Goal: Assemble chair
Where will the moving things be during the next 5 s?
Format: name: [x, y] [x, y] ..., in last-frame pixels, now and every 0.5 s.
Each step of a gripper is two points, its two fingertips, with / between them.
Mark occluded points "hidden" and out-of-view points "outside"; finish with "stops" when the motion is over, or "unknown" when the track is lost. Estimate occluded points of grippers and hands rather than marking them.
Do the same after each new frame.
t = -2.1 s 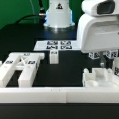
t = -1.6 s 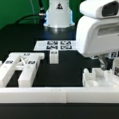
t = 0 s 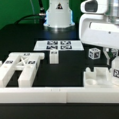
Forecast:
gripper: [115, 65]/outside [115, 64]/outside [108, 62]/outside [105, 64]/outside [107, 67]/outside [109, 69]/outside [114, 67]/outside [112, 66]/outside [112, 65]/outside [117, 64]/outside [111, 61]/outside

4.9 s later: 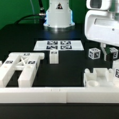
gripper: [112, 62]/outside [110, 63]/outside [113, 65]/outside [115, 69]/outside outside [118, 68]/outside [117, 67]/outside [116, 66]/outside [114, 65]/outside [108, 65]/outside [107, 67]/outside

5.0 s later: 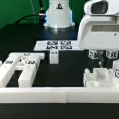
white chair seat: [104, 80] [104, 80] [104, 80] [103, 79] [101, 79] [97, 79] stops
white chair leg: [118, 72] [118, 72] [118, 72] [118, 72] [115, 73] [111, 72] [112, 72] stops
gripper: [107, 67]/outside [110, 69]/outside [116, 69]/outside [116, 68]/outside [109, 66]/outside [101, 65]/outside [96, 57]/outside [91, 51]/[117, 55] [76, 44]/[101, 45] [56, 41]/[78, 42] [46, 44]/[67, 44]

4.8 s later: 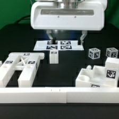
white chair leg: [54, 56] [54, 56] [54, 56] [54, 56] [54, 56] [54, 56] [54, 56] [54, 56] [56, 56] [56, 52] [56, 43]
gripper: [55, 44]/[76, 44] [42, 46]/[62, 45] [43, 48]/[63, 46] [42, 47]/[61, 46] [40, 50]/[60, 49] [41, 54]/[61, 53] [43, 55]/[62, 54] [46, 56]/[65, 56] [51, 57]/[59, 57] [53, 52]/[61, 51] [51, 42]/[60, 42]

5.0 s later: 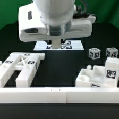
white chair leg: [56, 43] [57, 41] [57, 42] [57, 44] [58, 45] [62, 44] [66, 44] [68, 45] [69, 47] [73, 52] [78, 54]
gripper: [51, 42]/[60, 42] [52, 40]/[62, 39] [52, 40]/[62, 40] [51, 39]/[62, 39] [54, 42]/[65, 41] [64, 39]/[76, 39] [61, 38]/[74, 38] [61, 37]/[74, 37] [63, 38]/[76, 38] [67, 45]/[80, 45] [73, 46]/[85, 46]

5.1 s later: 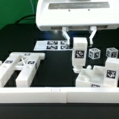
white chair seat: [98, 79] [98, 79] [98, 79] [98, 79] [100, 79] stops
white chair leg: [112, 72] [112, 72] [112, 72] [112, 72] [114, 72] [115, 72] stops
white chair leg: [79, 54] [84, 58] [86, 61] [86, 65] [88, 66] stops
gripper: [73, 46]/[85, 46] [79, 49]/[91, 49] [81, 54]/[93, 53] [79, 56]/[91, 56] [82, 59]/[93, 59] [77, 61]/[99, 61] [73, 55]/[100, 55] [73, 49]/[100, 48] [78, 53]/[105, 50] [74, 55]/[101, 52] [71, 54]/[97, 52]

